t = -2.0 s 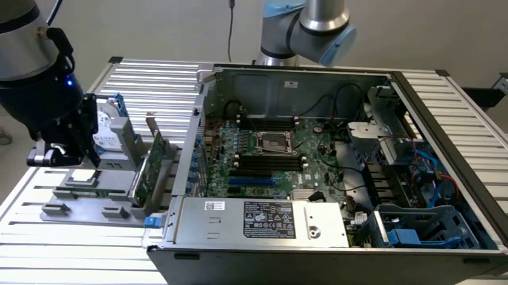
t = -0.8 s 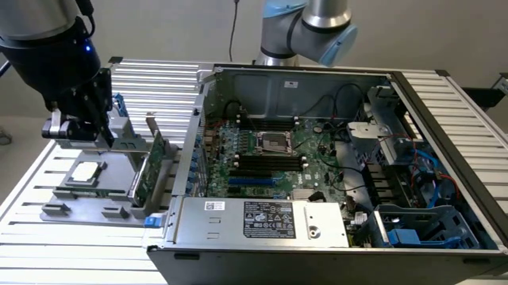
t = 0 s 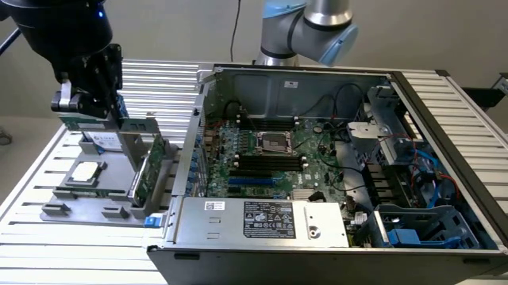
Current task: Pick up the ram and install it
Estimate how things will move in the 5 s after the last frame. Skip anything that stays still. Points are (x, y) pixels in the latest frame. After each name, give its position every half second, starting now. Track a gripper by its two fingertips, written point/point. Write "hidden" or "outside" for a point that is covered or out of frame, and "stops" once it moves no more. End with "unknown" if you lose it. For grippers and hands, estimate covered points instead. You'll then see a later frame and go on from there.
green RAM stick: (110, 125) (121, 119) (138, 118) (154, 117) (171, 116) (189, 116) (205, 115) (220, 113) (235, 111) (247, 108) (259, 105)
gripper: (117, 123)/(117, 125) (129, 117)/(128, 118) (146, 116)/(145, 118) (162, 115)/(162, 117) (179, 115)/(178, 117) (196, 115)/(195, 117) (212, 114)/(212, 116) (227, 112)/(227, 114) (241, 109)/(241, 111) (252, 107)/(252, 108) (263, 105)/(263, 106)

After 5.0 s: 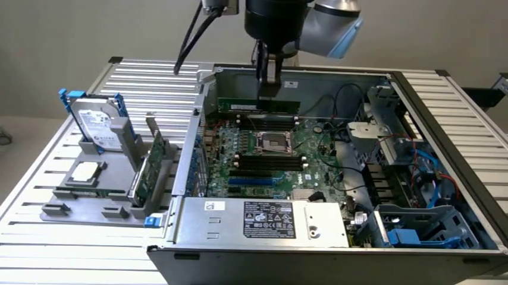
green RAM stick: (259, 105) (268, 104) (273, 103) (277, 104) (278, 107) (279, 110) (279, 113) stops
gripper: (263, 105)/(263, 106) (271, 103)/(272, 104) (277, 100)/(277, 102) (280, 102)/(280, 104) (281, 105)/(282, 107) (281, 109)/(281, 110) (282, 112)/(282, 113) stops

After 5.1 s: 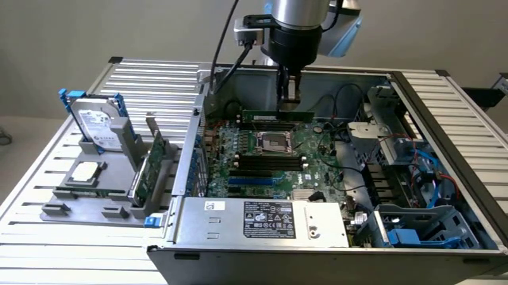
green RAM stick: (278, 116) (277, 120) (276, 124) (275, 128) (274, 133) (274, 137) (273, 141) (273, 145) (272, 148) (272, 153) (271, 155)
gripper: (281, 115)/(281, 117) (280, 119)/(280, 120) (279, 123)/(279, 124) (278, 127)/(278, 128) (277, 132)/(277, 133) (276, 136)/(276, 138) (276, 140)/(276, 141) (275, 143)/(275, 145) (275, 147)/(275, 148) (274, 150)/(275, 152) (274, 154)/(274, 156)

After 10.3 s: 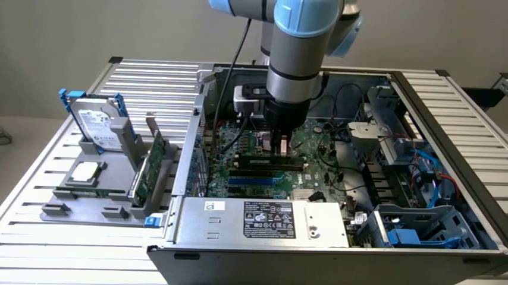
gripper: (274, 160)/(274, 161) (274, 160)/(274, 161) (274, 160)/(274, 162) (274, 161)/(274, 162) (273, 157)/(274, 164) (273, 152)/(274, 163) (273, 148)/(275, 159) (274, 149)/(274, 152) stops

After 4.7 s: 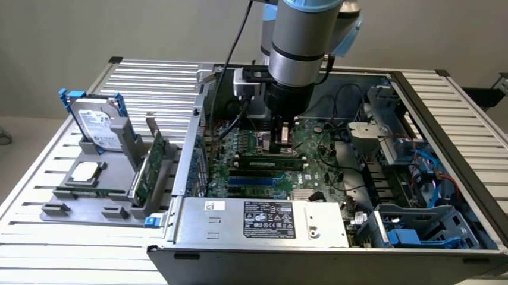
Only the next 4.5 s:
gripper: (274, 150)/(274, 150) (274, 150)/(274, 150) (270, 150)/(270, 150) (267, 152)/(267, 152) (264, 154)/(264, 154) stops

